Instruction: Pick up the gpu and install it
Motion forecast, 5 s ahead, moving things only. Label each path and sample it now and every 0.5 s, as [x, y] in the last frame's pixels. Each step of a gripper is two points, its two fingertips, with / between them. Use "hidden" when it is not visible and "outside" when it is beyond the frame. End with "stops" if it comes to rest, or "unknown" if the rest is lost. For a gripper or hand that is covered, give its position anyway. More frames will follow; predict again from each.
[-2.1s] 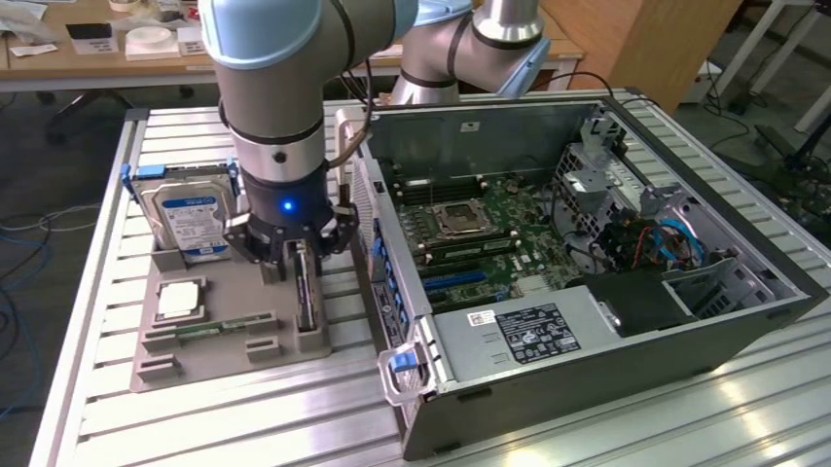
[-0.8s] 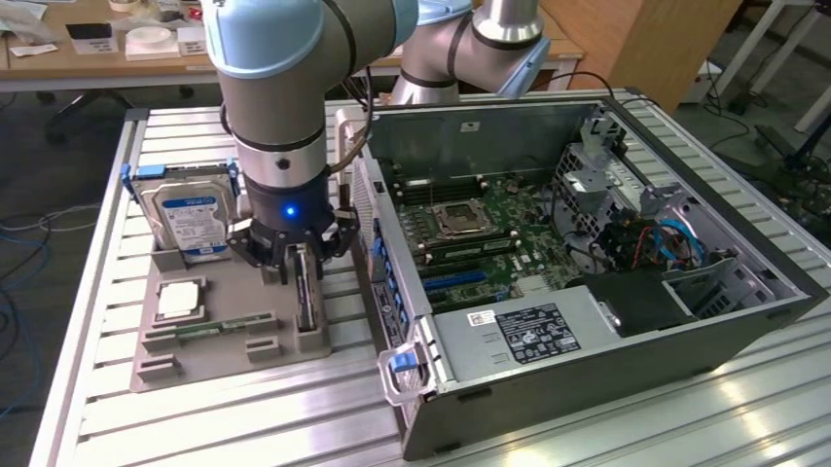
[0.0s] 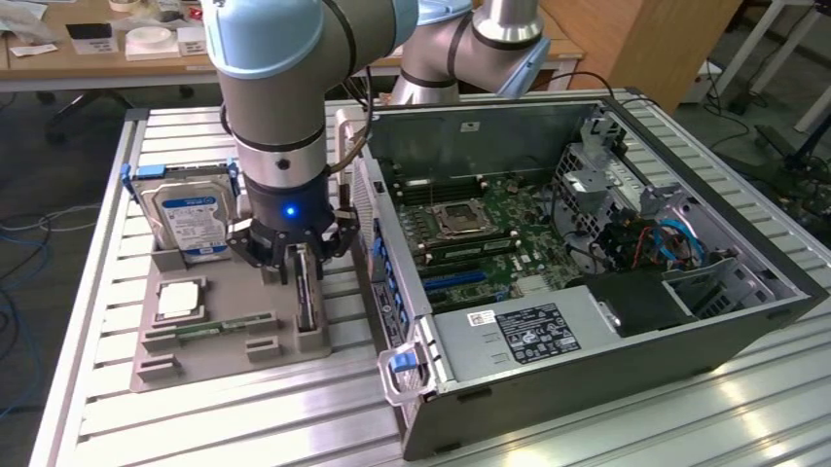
graphics card: [303, 271] [303, 271] [303, 271] [303, 271] [303, 271] [303, 271] [303, 271] [303, 269] [302, 265] [301, 258] [300, 250]
gripper: [318, 276]/[287, 280] [318, 276]/[288, 280] [313, 277]/[293, 280] [313, 277]/[293, 280] [310, 277]/[296, 279] [310, 277]/[296, 279] [310, 277]/[296, 279] [310, 275]/[295, 277] [309, 269]/[295, 271] [308, 263]/[294, 265] [307, 256]/[292, 257]

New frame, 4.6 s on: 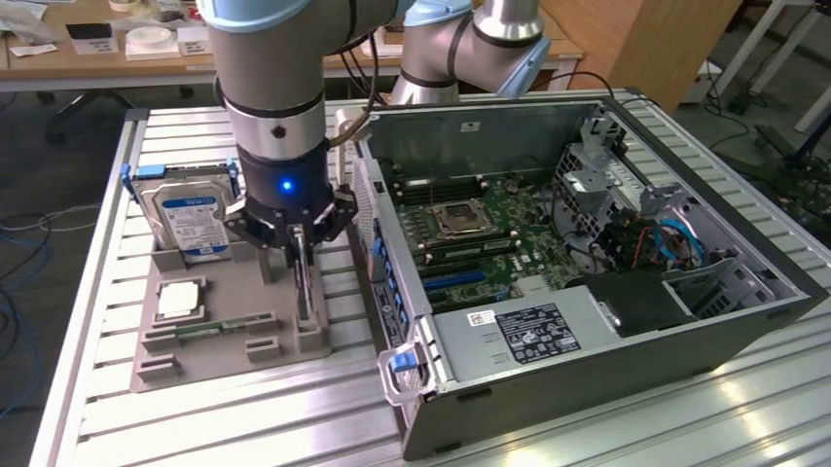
graphics card: [301, 257] [299, 249] [298, 240] [297, 231] [296, 220] [294, 209] [293, 198] [291, 186] [290, 175] [286, 162] [284, 154]
gripper: [308, 261]/[293, 263] [307, 254]/[292, 256] [306, 247]/[291, 248] [305, 237]/[289, 239] [304, 227]/[288, 229] [302, 216]/[286, 218] [301, 205]/[284, 207] [300, 196]/[283, 197] [299, 186]/[281, 187] [297, 173]/[279, 174] [296, 165]/[278, 167]

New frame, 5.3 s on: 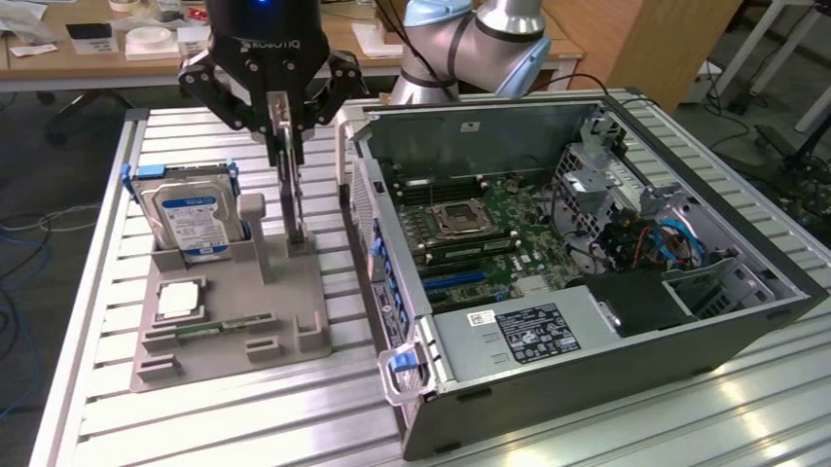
graphics card: [283, 149] [282, 143] [283, 139] [286, 138] [288, 138] [291, 137] [305, 137] [317, 136] [329, 136] [341, 135] [357, 134]
gripper: [296, 161]/[277, 163] [295, 155]/[276, 156] [295, 150]/[275, 151] [295, 150]/[275, 151] [296, 149]/[277, 151] [303, 149]/[284, 150] [313, 148]/[294, 149] [324, 147]/[306, 148] [336, 146]/[318, 147] [348, 144]/[330, 145] [361, 143]/[343, 144]

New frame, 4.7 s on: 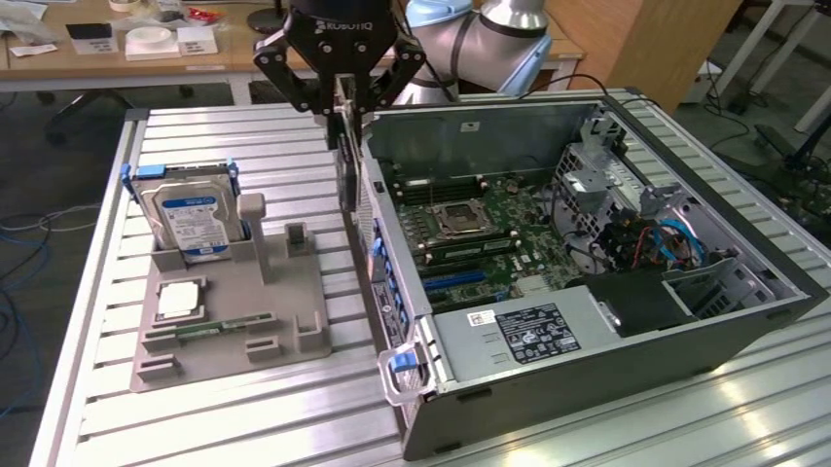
graphics card: [347, 135] [365, 134] [383, 133] [401, 132] [419, 131] [434, 129] [445, 129] [455, 128] [466, 127] [482, 126] [502, 124]
gripper: [352, 144]/[335, 145] [366, 142]/[348, 143] [382, 140]/[365, 141] [401, 138]/[385, 139] [419, 136]/[403, 137] [438, 134]/[422, 135] [455, 133]/[439, 134] [457, 132]/[441, 133] [463, 132]/[448, 133] [483, 130]/[468, 131] [503, 128]/[488, 129]

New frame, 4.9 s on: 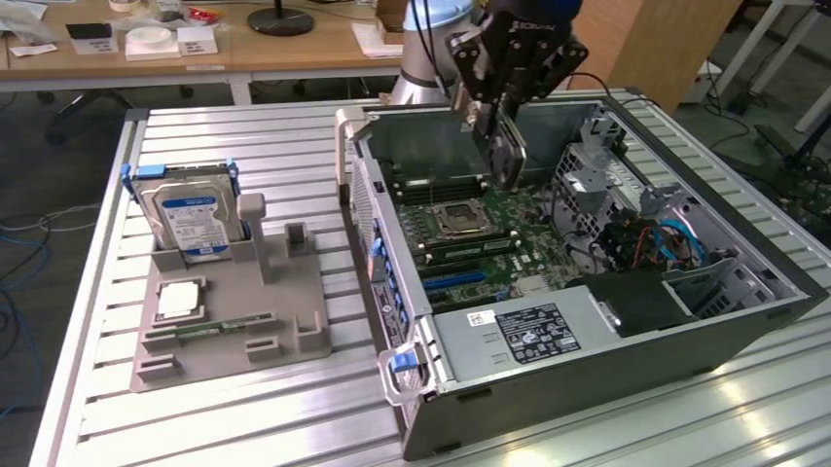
graphics card: [499, 125] [516, 123] [529, 122] [538, 121] [548, 120] [557, 120] [565, 118] [574, 116] [582, 115] [589, 114] [594, 113]
gripper: [499, 129]/[484, 130] [518, 127]/[504, 128] [536, 125]/[522, 126] [554, 124]/[540, 125] [559, 123]/[546, 124] [563, 123]/[550, 124] [575, 122]/[562, 123] [588, 121]/[576, 122] [596, 120]/[583, 121] [599, 120]/[587, 120] [606, 119]/[593, 120]

